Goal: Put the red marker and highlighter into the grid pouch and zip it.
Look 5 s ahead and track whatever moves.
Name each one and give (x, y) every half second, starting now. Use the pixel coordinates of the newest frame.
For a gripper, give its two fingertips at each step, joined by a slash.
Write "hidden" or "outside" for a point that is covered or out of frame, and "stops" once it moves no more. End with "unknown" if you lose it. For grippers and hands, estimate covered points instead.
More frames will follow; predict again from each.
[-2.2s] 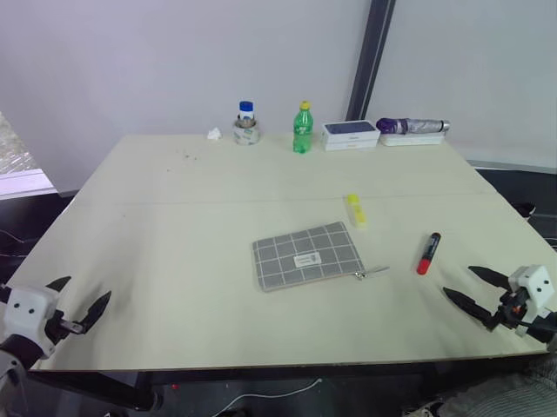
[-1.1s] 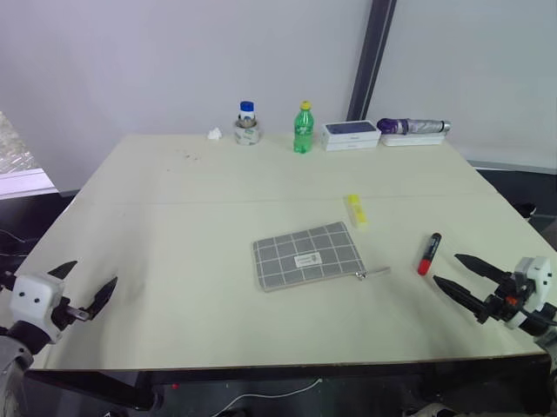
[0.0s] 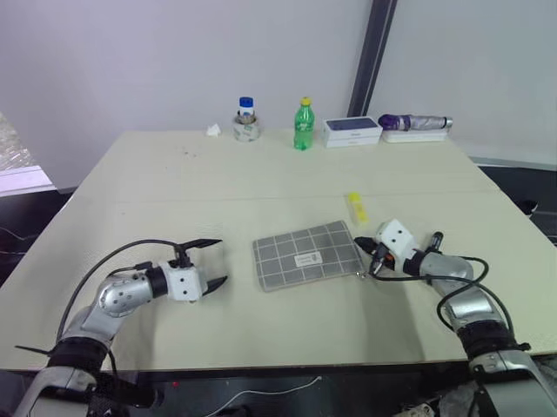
gray grid zipper pouch: (307, 255) (305, 255) (302, 255) (289, 255) (265, 250) (259, 249) (259, 248) (268, 246) (272, 242) (259, 236) (246, 229)
left gripper: (222, 240)/(228, 276) (252, 251)/(253, 275) (275, 265)/(271, 272) (265, 268)/(262, 273) (245, 265)/(243, 272) (241, 266)/(240, 272) (243, 265)/(242, 271) (251, 261)/(249, 268) (254, 254)/(253, 261) (244, 247)/(243, 255) (233, 240)/(233, 248)
right gripper: (356, 247)/(354, 239) (352, 246)/(350, 240) (348, 247)/(346, 242) (341, 254)/(355, 232) (328, 276)/(346, 249) (316, 265)/(324, 256) (287, 274)/(292, 269) (263, 287)/(268, 282) (271, 279)/(279, 273) (302, 250)/(318, 244) (332, 221)/(357, 214)

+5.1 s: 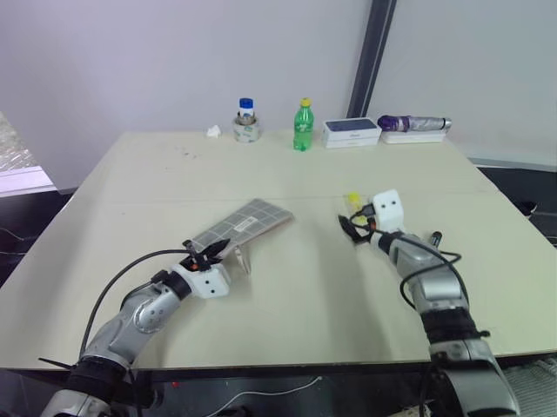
gray grid zipper pouch: (244, 228) (247, 228) (245, 226) (245, 226) (251, 228) (270, 233) (273, 235) (260, 232) (258, 228) (259, 230) (264, 240)
yellow highlighter: (357, 211) (353, 210) (334, 226) (309, 247) (297, 248) (296, 255) (296, 259) (305, 246) (315, 231) (308, 234) (290, 247)
left gripper: (231, 239)/(231, 247) (234, 241)/(234, 249) (232, 238)/(232, 247) (233, 238)/(232, 247) (238, 245)/(238, 253) (255, 253)/(252, 261) (253, 254)/(252, 261) (230, 243)/(234, 249) (225, 238)/(231, 244) (229, 239)/(234, 246) (245, 246)/(245, 255)
right gripper: (339, 215)/(365, 208) (345, 216)/(361, 211) (335, 237)/(345, 230) (312, 259)/(321, 249) (302, 261)/(311, 250) (294, 264)/(304, 253) (296, 267)/(303, 254) (314, 257)/(318, 242) (323, 244)/(329, 229) (315, 247)/(320, 232) (294, 256)/(294, 239)

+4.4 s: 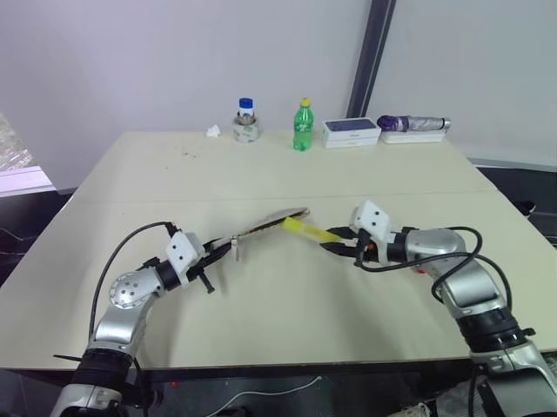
gray grid zipper pouch: (259, 228) (263, 238) (267, 247) (269, 247) (273, 240) (274, 242) (274, 243) (277, 241) (284, 244) (290, 252) (289, 255)
yellow highlighter: (312, 231) (294, 244) (282, 254) (281, 257) hidden hidden hidden hidden hidden hidden hidden
black marker with red cap: (429, 254) (429, 254) (429, 254) (429, 254) (429, 254) (425, 250) (386, 241) (339, 243) (334, 254) (317, 256) (302, 258)
left gripper: (225, 238)/(231, 244) (242, 245)/(242, 253) (250, 252)/(248, 260) (245, 252)/(243, 260) (242, 249)/(243, 257) (247, 254)/(247, 261) (247, 256)/(247, 263) (250, 254)/(251, 260) (258, 255)/(257, 262) (267, 263)/(264, 270) (266, 264)/(263, 272)
right gripper: (319, 245)/(326, 230) (298, 254)/(299, 238) (282, 267)/(284, 242) (292, 272)/(305, 237) (352, 264)/(377, 241) (409, 260)/(433, 256) (387, 257)/(397, 253) (350, 261)/(356, 252) (347, 268)/(353, 258) (328, 265)/(331, 255) (326, 271)/(330, 249)

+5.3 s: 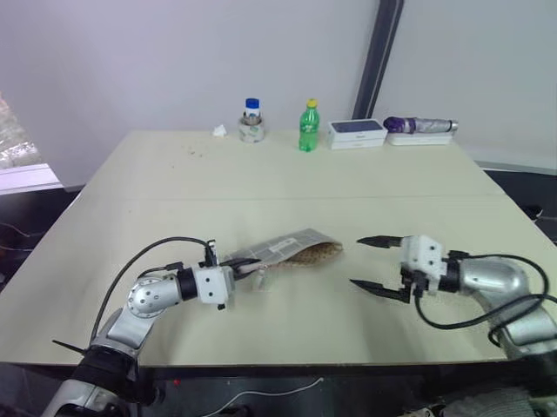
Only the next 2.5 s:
gray grid zipper pouch: (285, 252) (281, 241) (280, 241) (277, 244) (269, 248) (249, 254)
left gripper: (261, 260)/(258, 268) (265, 250)/(261, 258) (263, 249)/(260, 257) (260, 252)/(257, 260) (247, 255)/(245, 262) (208, 252)/(211, 281)
right gripper: (349, 280)/(356, 241) (289, 310)/(305, 281) (283, 289)/(296, 269) (289, 279)/(298, 268) (305, 272)/(310, 268) (323, 262)/(331, 246)

